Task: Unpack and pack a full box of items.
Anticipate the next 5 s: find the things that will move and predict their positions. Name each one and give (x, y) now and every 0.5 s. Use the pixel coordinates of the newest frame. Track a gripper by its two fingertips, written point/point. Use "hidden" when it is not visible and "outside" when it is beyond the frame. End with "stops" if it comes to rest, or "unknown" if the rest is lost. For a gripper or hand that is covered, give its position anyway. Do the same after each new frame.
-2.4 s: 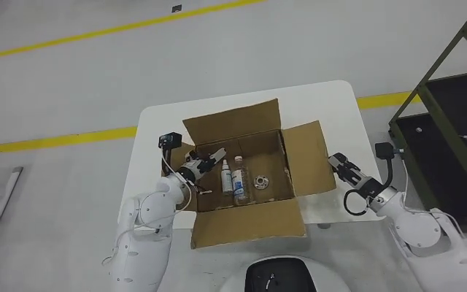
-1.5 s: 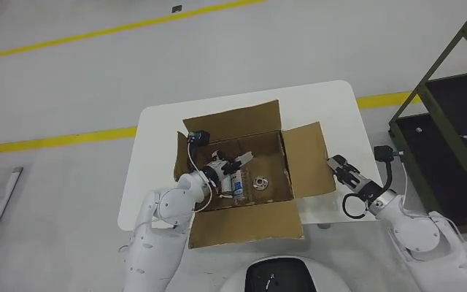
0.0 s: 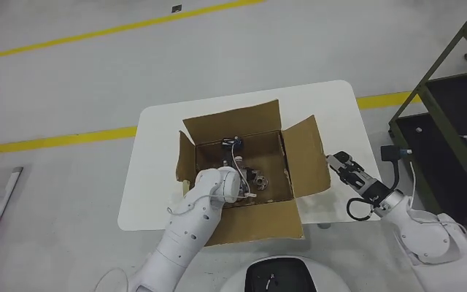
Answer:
open cardboard box: (249, 172) (249, 172) (249, 172) (249, 172) (255, 167) (266, 158) stops
clear plastic water bottle: (242, 182) (241, 182) (240, 182) (238, 180) (242, 173) (216, 149) (201, 161) (186, 172) (171, 184) (174, 187) (177, 190)
white spray bottle: (226, 179) (225, 179) (218, 180) (216, 180) (220, 176) (233, 166) (238, 166) (242, 166) stops
round metal flange: (260, 182) (260, 182) (260, 183) (261, 183) (265, 180) (277, 173) stops
robot's left gripper: (224, 169)/(261, 173) (223, 175)/(259, 177) (220, 175)/(256, 178) (225, 175)/(250, 178) (232, 165)/(252, 167) (208, 146)/(230, 145) (166, 139)/(188, 134) (137, 152)/(160, 147) (160, 178)/(181, 179) (167, 184)/(187, 185) (163, 182)/(197, 184)
robot's right gripper: (325, 157)/(333, 157) (322, 157)/(329, 157) (316, 161)/(324, 160) (317, 163)/(318, 163) (325, 156)/(325, 156) (340, 150)/(340, 150) stops

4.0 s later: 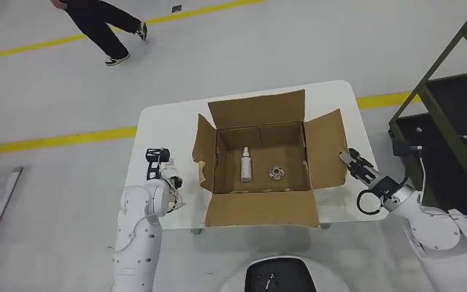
clear plastic water bottle: (171, 184) (174, 187) (177, 190) stops
robot's left gripper: (160, 178)/(181, 179) (167, 184)/(187, 185) (163, 182)/(197, 184) (156, 157)/(197, 159) (152, 155)/(195, 156) (152, 155)/(195, 156) (152, 155)/(195, 156) (152, 155)/(195, 156) (152, 155)/(195, 156) (152, 155)/(195, 156) (146, 157)/(189, 156)
robot's right gripper: (339, 153)/(339, 153) (340, 153)/(340, 153) (341, 152)/(341, 152) (339, 151)/(354, 151) (333, 142)/(361, 124) (284, 150)/(284, 150) (283, 151)/(284, 151) (267, 154)/(268, 154) stops

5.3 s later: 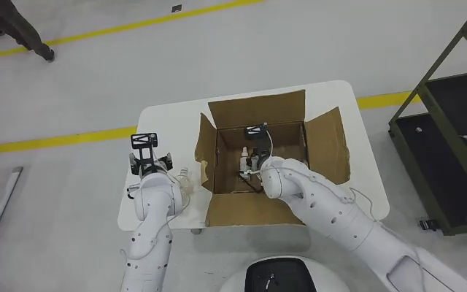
white spray bottle: (245, 166) (245, 166) hidden hidden hidden (238, 155) (251, 148) (265, 142) (279, 136) (290, 133) (321, 129)
robot's right gripper: (250, 156)/(256, 155) (227, 164)/(262, 159) (224, 168)/(260, 162) (236, 168)/(250, 166) (233, 163)/(243, 162) (235, 152)/(244, 153) (271, 151)/(280, 153) (271, 152)/(279, 153) (280, 135)/(284, 137) (287, 136)/(288, 138) (324, 125)/(320, 128)

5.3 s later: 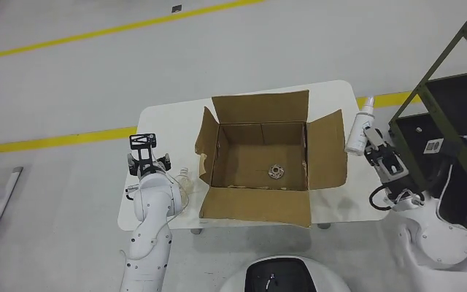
white spray bottle: (360, 128) (375, 167) (346, 188) (332, 189) (329, 189) (327, 188) hidden hidden hidden hidden hidden
robot's right gripper: (365, 128)/(361, 131) (376, 166)/(381, 170) (343, 181)/(353, 181) (333, 184)/(349, 183) (361, 154)/(377, 158) (322, 121)/(322, 121) (280, 138)/(280, 138) (272, 136)/(272, 135) (269, 155)/(269, 155) (269, 160)/(270, 160) (267, 171)/(282, 161)

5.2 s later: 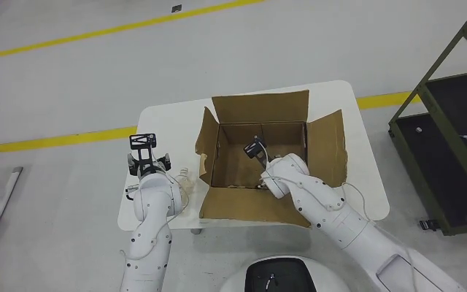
round metal flange: hidden hidden hidden hidden hidden (278, 145) (290, 131) (321, 125) (345, 120) (392, 132) (374, 166)
robot's right gripper: (267, 172)/(282, 161) (268, 175)/(283, 164) (267, 175)/(280, 166) (267, 169)/(271, 167) (265, 145)/(269, 144) (278, 143)/(282, 142) (285, 129)/(288, 130) (319, 125)/(319, 126) (354, 112)/(353, 113) (399, 133)/(402, 134) (373, 165)/(378, 165)

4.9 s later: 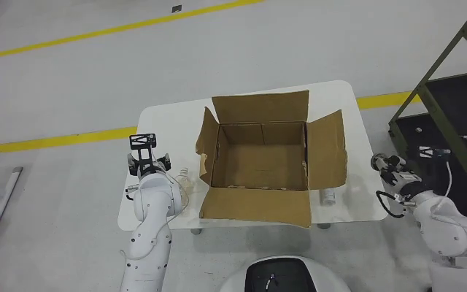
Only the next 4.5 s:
round metal flange: (379, 162) (355, 180) (351, 183) stops
robot's left gripper: (126, 161)/(170, 155) (126, 161)/(170, 155) (126, 161)/(170, 155) (126, 161)/(170, 155) (126, 161)/(170, 155) (128, 162)/(172, 157) (135, 173)/(176, 179) (139, 178)/(179, 181) (157, 186)/(191, 199) (157, 188)/(191, 197)
robot's right gripper: (380, 160)/(385, 160) (355, 179)/(360, 178) (345, 181)/(362, 179) (350, 146)/(376, 149) (352, 134)/(352, 134) (343, 132)/(343, 132) (349, 135)/(349, 135) (349, 137)/(349, 137) (348, 137)/(348, 137) (345, 139)/(345, 139)

